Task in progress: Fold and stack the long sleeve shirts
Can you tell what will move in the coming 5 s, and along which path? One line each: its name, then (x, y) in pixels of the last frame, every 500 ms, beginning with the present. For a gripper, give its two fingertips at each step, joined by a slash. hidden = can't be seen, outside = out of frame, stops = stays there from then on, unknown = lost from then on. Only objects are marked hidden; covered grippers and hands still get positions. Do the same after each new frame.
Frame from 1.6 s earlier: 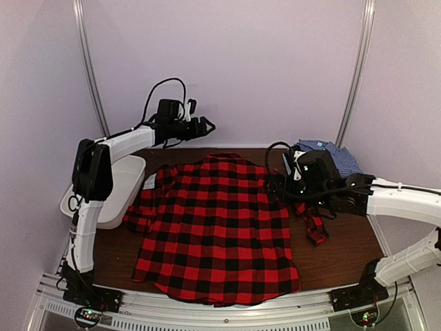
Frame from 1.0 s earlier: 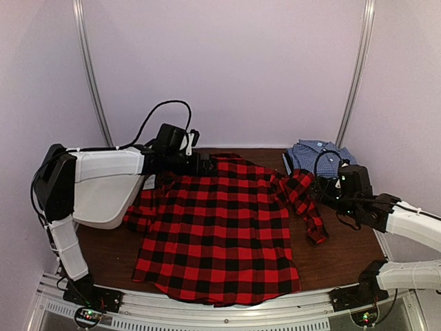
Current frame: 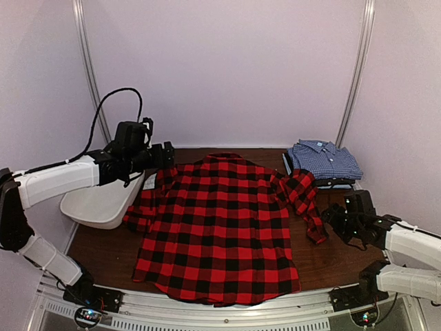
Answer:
left gripper: (174, 161)/(170, 143) (174, 153)/(167, 140) (175, 145)/(165, 137) (189, 154)/(177, 145) (207, 164)/(196, 155) (233, 170)/(222, 161) (252, 190)/(244, 180) (252, 193)/(249, 186) (252, 189)/(251, 185) (249, 177)/(248, 173) (239, 161)/(238, 157)
right gripper: (322, 220)/(326, 210) (321, 224)/(324, 214) (320, 229)/(322, 219) (318, 231)/(319, 225) (316, 223)/(317, 219) (298, 196)/(299, 192) (262, 187)/(262, 184) (254, 182)/(254, 178) (255, 178)/(255, 173) (272, 158)/(276, 152) (300, 153)/(301, 141)

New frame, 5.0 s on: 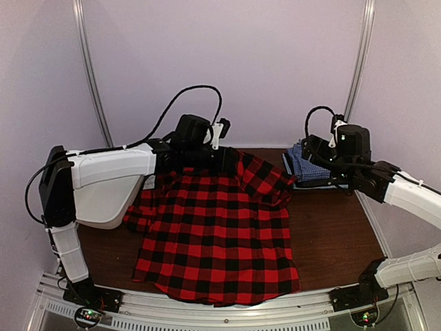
red and black plaid shirt: (214, 227) (214, 226) (213, 226) (212, 226) (212, 226) (212, 226) (212, 225) (209, 222) (204, 222) (201, 221) (199, 222)
left gripper: (238, 159)/(238, 156) (228, 154)/(227, 150) (217, 148)/(217, 144) (206, 145)/(205, 142) (204, 147)/(203, 144) (204, 147)/(203, 144) (200, 141)/(200, 137) (192, 128)/(191, 124) (182, 124)/(182, 121) (177, 113)/(176, 110) (175, 101)/(175, 98)
right gripper: (302, 153)/(303, 141) (299, 175)/(300, 163) (296, 197)/(297, 185) (290, 227)/(292, 216) (291, 261)/(293, 251) (293, 278)/(294, 271) (292, 278)/(292, 274) (281, 272)/(281, 268) (259, 279)/(259, 275) (248, 281)/(247, 277) (235, 279)/(234, 275)

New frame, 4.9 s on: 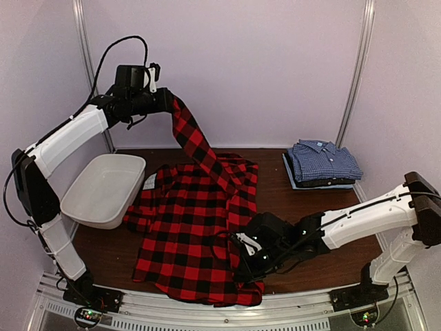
left gripper: (175, 100)/(174, 97) (178, 110)/(178, 106) (182, 119)/(181, 116) (192, 143)/(192, 139) (214, 188)/(215, 184) (223, 221)/(225, 218) (232, 242)/(234, 239) (237, 253)/(240, 249) (233, 256)/(244, 251) (220, 220)/(227, 215) (212, 194)/(218, 188)
right gripper: (235, 279)/(234, 275) (233, 279)/(229, 273) (231, 278)/(224, 270) (237, 258)/(230, 250) (258, 207)/(255, 199) (261, 207)/(258, 199) (263, 212)/(260, 205) (264, 215)/(260, 207) (265, 216)/(261, 208) (261, 201)/(258, 194) (256, 186)/(254, 180)

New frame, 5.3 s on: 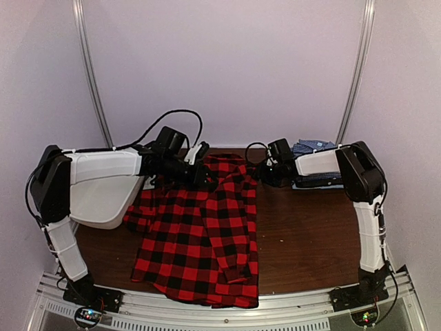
red and black plaid shirt: (201, 229) (201, 228) (214, 219) (219, 214) (219, 214) (220, 216) (220, 220) (220, 225) stops
left gripper: (212, 188)/(218, 181) (209, 188)/(216, 183) (207, 189)/(213, 184) (201, 199)/(207, 194) (194, 217)/(200, 212) (190, 230)/(197, 227) (188, 235)/(195, 231) (179, 214)/(186, 208) (152, 204)/(160, 200) (149, 207)/(155, 204) (151, 196)/(156, 194)
right gripper: (253, 179)/(251, 172) (252, 171)/(251, 168) (262, 161)/(261, 159) (263, 156)/(262, 152) (241, 170)/(239, 165) (225, 186)/(224, 182) (223, 194)/(221, 190) (224, 195)/(222, 191) (226, 184)/(222, 176) stops

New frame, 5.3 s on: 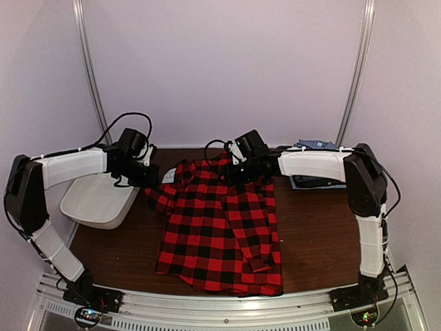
left gripper: (153, 188)/(156, 185) (173, 164)/(174, 161) (180, 156)/(181, 153) (193, 156)/(194, 153) (199, 155)/(199, 152) (201, 154)/(202, 151) (202, 155)/(202, 151) (200, 158)/(197, 148) (171, 158)/(165, 149) (157, 177)/(152, 166) (160, 226)/(153, 212)
right gripper: (226, 183)/(221, 175) (216, 171)/(212, 161) (215, 167)/(211, 160) (214, 162)/(211, 155) (213, 161)/(211, 154) (209, 162)/(207, 155) (205, 164)/(204, 157) (205, 163)/(205, 159) (208, 160)/(208, 156) (210, 159)/(210, 155) (212, 156)/(212, 153)

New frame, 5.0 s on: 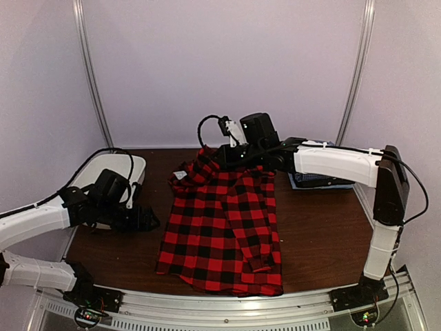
red and black plaid shirt: (223, 224) (223, 224) (223, 223) (223, 223) (223, 223) (223, 220) (226, 216) (230, 216) (234, 216) (237, 217) (240, 218)
left gripper: (160, 225)/(152, 211) (159, 246)/(156, 235) (158, 265)/(161, 257) (158, 265)/(161, 259) (159, 265)/(161, 261) (159, 258)/(161, 254) (165, 251)/(168, 248) (176, 254)/(179, 251) (187, 257)/(190, 254) (198, 260)/(201, 257) (205, 261)/(208, 259)
right gripper: (212, 157)/(212, 153) (213, 155)/(213, 151) (214, 153)/(214, 150) (214, 153)/(214, 150) (214, 153)/(214, 150) (220, 144)/(220, 141) (234, 128)/(234, 125) (253, 116)/(253, 113) (268, 114)/(268, 111) (283, 112)/(283, 108) (292, 110)/(292, 107)

